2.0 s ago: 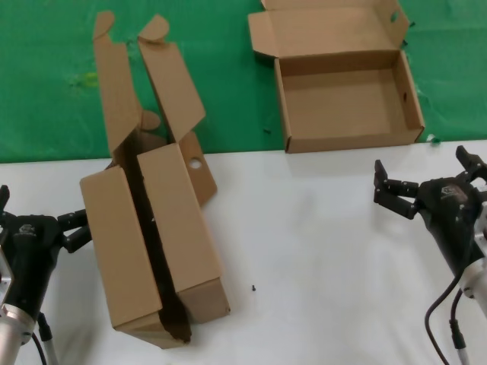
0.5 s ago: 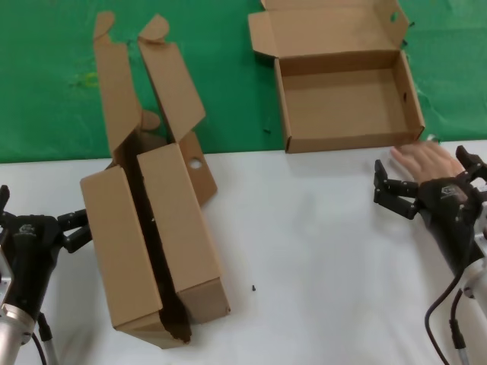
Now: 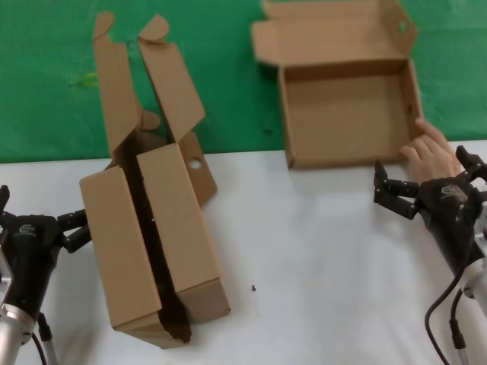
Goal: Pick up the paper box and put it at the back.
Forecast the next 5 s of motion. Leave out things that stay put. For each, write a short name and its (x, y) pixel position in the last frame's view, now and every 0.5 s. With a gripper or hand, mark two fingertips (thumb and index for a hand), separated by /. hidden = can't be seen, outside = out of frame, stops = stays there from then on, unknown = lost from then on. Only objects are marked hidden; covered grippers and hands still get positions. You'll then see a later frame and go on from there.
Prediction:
open brown cardboard box: (342, 87) (358, 100) (349, 105) (288, 182) (247, 209) (228, 207) (221, 203) stops
open brown cardboard box: (182, 186) (182, 186) (182, 186) (182, 186) (182, 186) (173, 188) (164, 189) stops
human hand: (402, 151)/(414, 138) (393, 175)/(396, 157) (345, 208)/(363, 190) (301, 290)/(323, 271) (263, 326)/(282, 306) (294, 324)/(295, 301) (394, 308)/(396, 292) outside outside outside outside

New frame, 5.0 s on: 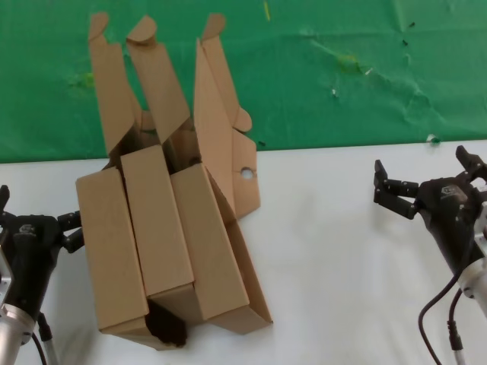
robot's left gripper: outside/(85, 192) outside/(85, 192) outside/(85, 192) outside/(85, 192) outside/(84, 191) (5, 190)/(78, 188) (19, 185)/(67, 184) (37, 181)/(52, 181) (41, 181)/(48, 181) stops
robot's right gripper: (381, 163)/(462, 149) (381, 163)/(462, 149) (381, 163)/(462, 149) (381, 163)/(462, 149) (389, 138)/(476, 117) (363, 135)/(455, 81) (312, 297)/(366, 199) (292, 354)/(326, 255) (260, 361)/(283, 274) (246, 357)/(261, 295) (243, 341)/(250, 311)

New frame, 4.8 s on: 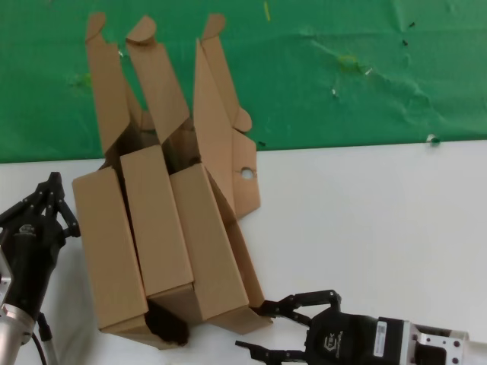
open brown cardboard box: (221, 203) (231, 202) (256, 194) (306, 159) (357, 125) (389, 101) (387, 84) (362, 66) (358, 69) stops
open brown cardboard box: (164, 189) (164, 189) (177, 186) stops
open brown cardboard box: (119, 207) (117, 207) (128, 205) stops
robot's right gripper: (243, 347)/(253, 305) (245, 332)/(248, 317) (254, 317)/(256, 309) (301, 277)/(302, 270) (350, 213)/(351, 206) (400, 198)/(401, 192) (393, 157)/(394, 152) (374, 136)/(373, 130) (364, 145)/(364, 140) (360, 132)/(361, 123) (362, 129)/(362, 105)

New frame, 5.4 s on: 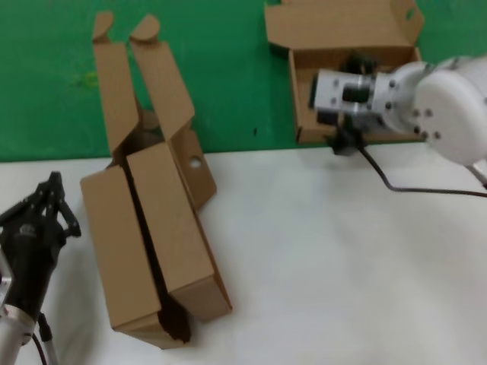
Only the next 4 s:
robot's left gripper: (42, 181)/(47, 181) (42, 181)/(47, 181) (40, 181)/(49, 181) (30, 182)/(58, 182) (13, 187)/(72, 185) outside/(82, 190) outside/(85, 192) stops
robot's right gripper: (325, 122)/(332, 75) (305, 24)/outside (280, 57)/outside (274, 78)/(346, 3) (293, 96)/(371, 39) (332, 121)/(413, 86) (375, 160)/(456, 144) (378, 163)/(459, 148) (378, 163)/(459, 148)

